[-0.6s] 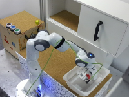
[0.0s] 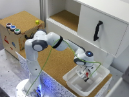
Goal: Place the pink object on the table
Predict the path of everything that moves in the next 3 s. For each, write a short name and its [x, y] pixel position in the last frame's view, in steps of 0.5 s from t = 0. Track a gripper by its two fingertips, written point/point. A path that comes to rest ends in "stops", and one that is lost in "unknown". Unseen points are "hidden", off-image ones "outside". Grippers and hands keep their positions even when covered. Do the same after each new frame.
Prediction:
pinkish-red block: [87, 75] [81, 66] [76, 61] [74, 61] [72, 61] stops
gripper: [89, 74]/[88, 72] [84, 63]/[82, 61] [77, 60]/[75, 58] [75, 61]/[72, 60] [73, 60]/[71, 58] [74, 59]/[72, 57] [78, 57]/[71, 54]

